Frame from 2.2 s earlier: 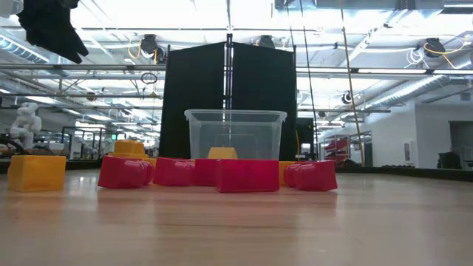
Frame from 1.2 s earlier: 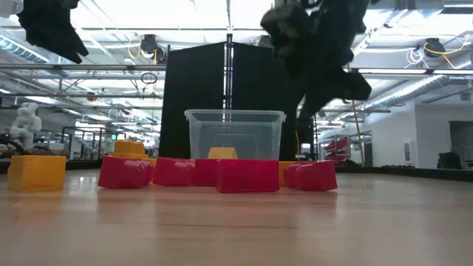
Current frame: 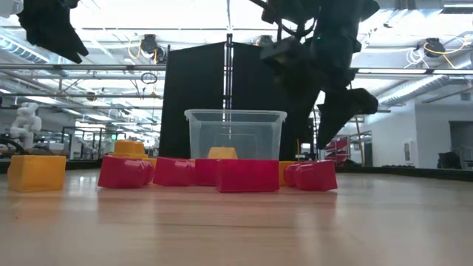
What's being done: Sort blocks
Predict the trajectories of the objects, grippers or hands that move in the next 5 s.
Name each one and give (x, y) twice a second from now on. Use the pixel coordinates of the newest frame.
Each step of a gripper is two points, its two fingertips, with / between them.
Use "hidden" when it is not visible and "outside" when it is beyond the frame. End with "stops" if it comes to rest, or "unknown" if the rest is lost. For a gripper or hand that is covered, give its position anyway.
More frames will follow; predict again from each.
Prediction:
red block: (310, 176) (310, 176) (318, 176) (338, 173) (302, 176) (302, 176) (303, 176) (304, 176) (304, 174) (302, 171) hidden
robot's left gripper: (81, 61)/(85, 53) (81, 61)/(85, 53) (81, 62)/(85, 53) (81, 62)/(85, 53) (81, 62)/(85, 53) (79, 77)/(83, 71) stops
robot's right gripper: (293, 139)/(317, 149) (287, 162)/(313, 171) (304, 202)/(325, 203) (314, 175)/(328, 178) (294, 46)/(295, 48) (298, 95)/(305, 107) (293, 117)/(312, 138) (286, 161)/(306, 174) (304, 205)/(323, 206) (312, 195)/(319, 195) (299, 109)/(300, 109)

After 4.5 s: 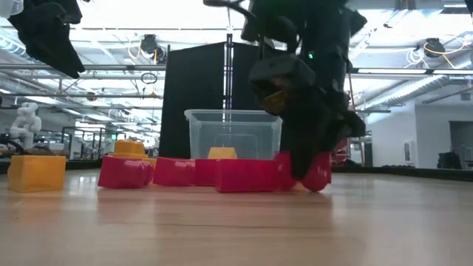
robot's right gripper: (312, 195)/(319, 195) (299, 109)/(300, 109) outside outside outside outside outside (236, 31)/(236, 51) (243, 113)/(235, 122) (234, 164)/(225, 164) (235, 203)/(228, 194)

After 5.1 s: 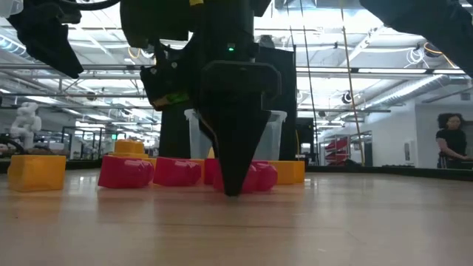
red block: (245, 177) (269, 176) (294, 176) (294, 176) (294, 176) (294, 176) (295, 176) (296, 170) (290, 142) hidden hidden
robot's right gripper: (238, 201)/(232, 193) (242, 188)/(242, 188) (269, 104)/(269, 105) (307, 53)/(312, 57) (284, 92)/(316, 111) (267, 124)/(303, 139) (275, 184)/(309, 187) (292, 199)/(307, 198) (279, 128)/(293, 136) outside outside

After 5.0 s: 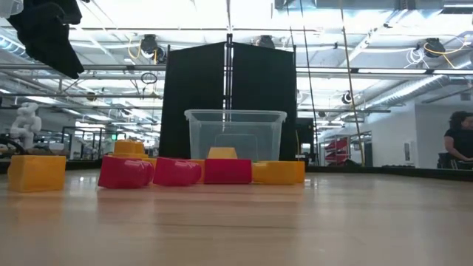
red block: (228, 171) (228, 171) (228, 171) (228, 171) (228, 171) (221, 171) stops
yellow block: (287, 172) (287, 172) (287, 172) (287, 172) (287, 172) (283, 172) (284, 172) (273, 141) (253, 90) (237, 56) (238, 97)
yellow block: (274, 173) (274, 173) (274, 173) (274, 173) (274, 173) (266, 173) (262, 173) stops
robot's right gripper: outside outside outside (289, 72)/(293, 77) (295, 135)/(287, 134) (272, 162)/(263, 156) (283, 185)/(276, 178) (280, 187)/(277, 181) (274, 135)/(274, 135) (223, 47)/(235, 53) (231, 96)/(245, 99)

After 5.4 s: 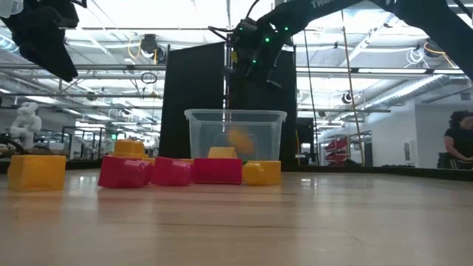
red block: (218, 171) (218, 171) (218, 171) (218, 171) (218, 171) (218, 171) (208, 171) stops
red block: (172, 172) (172, 172) (172, 172) (172, 172) (172, 172) (172, 172) (163, 172) stops
yellow block: (240, 140) (244, 166) (244, 166) hidden hidden hidden hidden hidden hidden hidden hidden
yellow block: (262, 173) (262, 173) (262, 173) (262, 173) (263, 173) (273, 174) (250, 131) (232, 79) (240, 78) (252, 104) (251, 135)
yellow sloped block: (222, 158) (212, 158) stops
robot's right gripper: (228, 108)/(250, 112) (214, 39)/(230, 57) (260, 90)/(250, 96) (267, 132)/(243, 129) (278, 177)/(252, 167) (278, 200)/(266, 194) (248, 149)/(244, 148) (220, 65)/(221, 66) (236, 81)/(241, 82) (245, 108)/(251, 110) (238, 114)/(253, 117)

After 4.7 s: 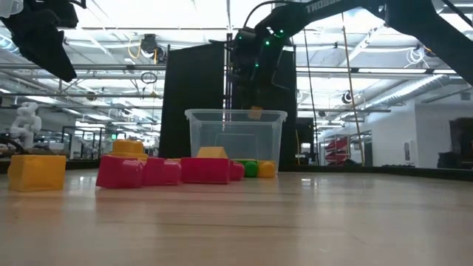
yellow block: (253, 112) (249, 150) (248, 158) (248, 158) (248, 158) (248, 158) hidden (248, 158) stops
yellow block: (266, 169) (266, 169) (266, 169) (266, 169) (266, 169) (267, 169) (282, 170) (288, 171) (274, 140) (256, 102) (237, 64)
robot's right gripper: (245, 115)/(252, 116) (234, 111)/(250, 115) (229, 45)/(241, 56) (260, 79)/(278, 80) (258, 144)/(282, 146) (257, 162)/(282, 165) (273, 169)/(297, 169) (283, 172)/(303, 170) (290, 180)/(300, 179) (247, 126)/(256, 129) (228, 65)/(235, 69)

